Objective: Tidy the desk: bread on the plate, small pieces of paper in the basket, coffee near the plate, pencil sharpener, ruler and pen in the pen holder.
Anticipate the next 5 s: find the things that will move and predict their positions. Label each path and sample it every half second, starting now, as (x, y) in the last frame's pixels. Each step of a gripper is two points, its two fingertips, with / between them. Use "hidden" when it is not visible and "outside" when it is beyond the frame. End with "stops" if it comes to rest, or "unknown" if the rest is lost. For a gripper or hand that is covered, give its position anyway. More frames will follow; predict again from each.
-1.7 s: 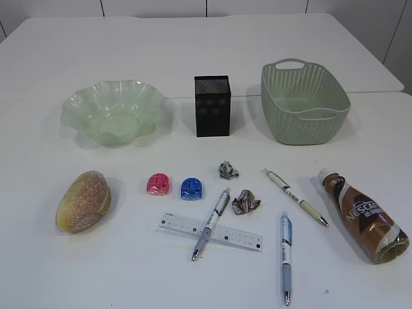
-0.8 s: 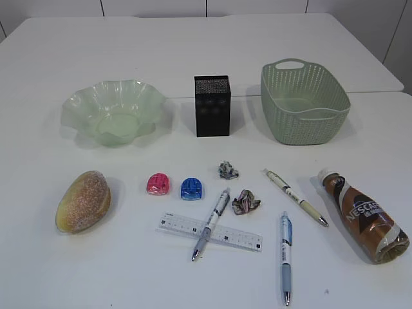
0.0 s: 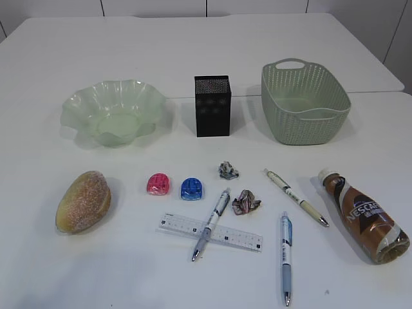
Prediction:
bread roll: (84, 201) (84, 201) (84, 201) (84, 201) (84, 201) (84, 201) (84, 201) (85, 200) (87, 198) (87, 192) (84, 165)
robot's left gripper: outside outside outside outside/(5, 155) (32, 168)/(54, 172) (38, 192)/(68, 198) (55, 200)/(86, 202) (59, 212)/(89, 216) (70, 216)/(90, 218) (75, 216)/(86, 217) (71, 188)/(80, 189)

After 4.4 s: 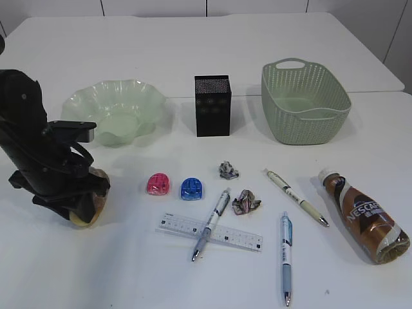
bread roll: (88, 197) (84, 170) (82, 80) (89, 49) (103, 67) (107, 85) (105, 99) (108, 103) (112, 107) (124, 115) (124, 115)
robot's left gripper: (74, 216)/(87, 218) (71, 206)/(80, 207) (73, 98)/(82, 99) (94, 64)/(102, 65) (97, 83)/(105, 84) (108, 107)/(116, 108) (101, 114)/(109, 114) (102, 117)/(111, 117) (99, 119)/(119, 119) (99, 122)/(125, 122) (94, 101)/(121, 101)

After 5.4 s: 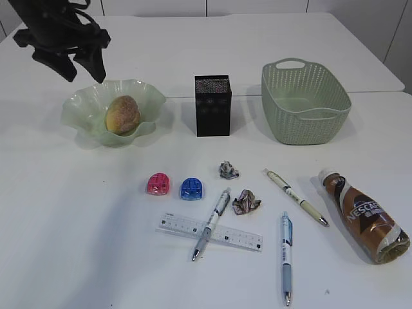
robot's left gripper: (74, 78)/(98, 79) (44, 35)/(68, 35) (0, 63)/(27, 63) outside outside outside outside outside stops
robot's right gripper: outside outside outside outside outside outside outside outside (332, 166)/(352, 157) (266, 165)/(283, 156) (257, 180)/(280, 171)

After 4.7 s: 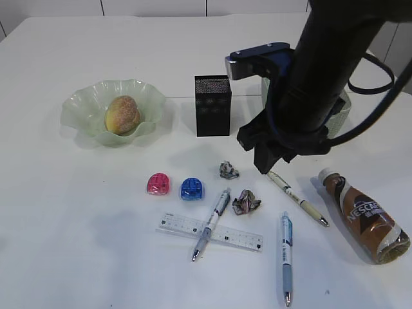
larger brownish crumpled paper: (246, 202) (246, 202) (246, 202) (246, 202) (246, 202) (245, 203) (245, 201) (240, 173) (247, 122) (276, 81) (294, 72)
robot's right gripper: (258, 168)/(279, 158) (251, 192)/(273, 183) (237, 196)/(258, 187) (233, 204)/(254, 195) (235, 201)/(255, 191) (240, 211)/(257, 202) (248, 207)/(249, 207) (249, 188)/(250, 188) (242, 127)/(243, 127) (288, 89)/(289, 89) (308, 68)/(309, 67)

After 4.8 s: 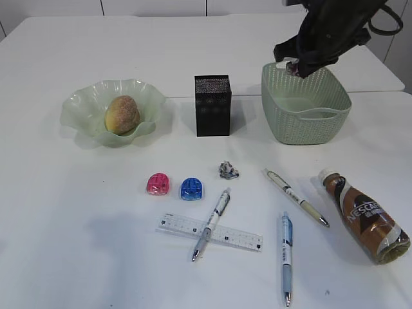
larger brownish crumpled paper: (295, 67) (293, 78) (292, 86) hidden hidden hidden hidden hidden hidden hidden hidden
robot's right gripper: (303, 74)/(304, 74) (305, 78)/(305, 78) (301, 90)/(302, 90) (294, 89)/(321, 83) (285, 55)/(314, 48) (247, 110)/(274, 102) (228, 128)/(254, 117) (228, 157)/(252, 145) (221, 166)/(243, 154) (216, 164)/(238, 153) (216, 168)/(234, 159)

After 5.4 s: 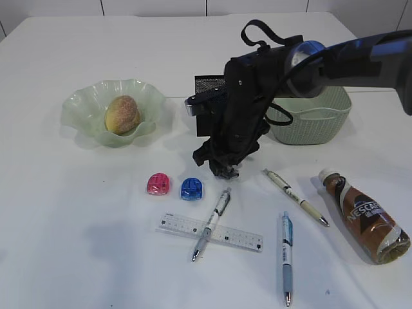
small grey crumpled paper: (229, 171) (229, 171) (229, 171) (229, 170) (229, 170) (229, 170) (223, 130) (229, 93) (279, 78) (311, 75) (292, 115)
robot's right gripper: (216, 171)/(234, 162) (217, 167)/(235, 158) (217, 166)/(235, 158) (216, 169)/(235, 161) (219, 172)/(233, 165) (224, 169)/(228, 167) (225, 154)/(225, 154) (218, 89)/(219, 89) (287, 76)/(288, 75) (309, 71)/(312, 71) (298, 75)/(320, 71)

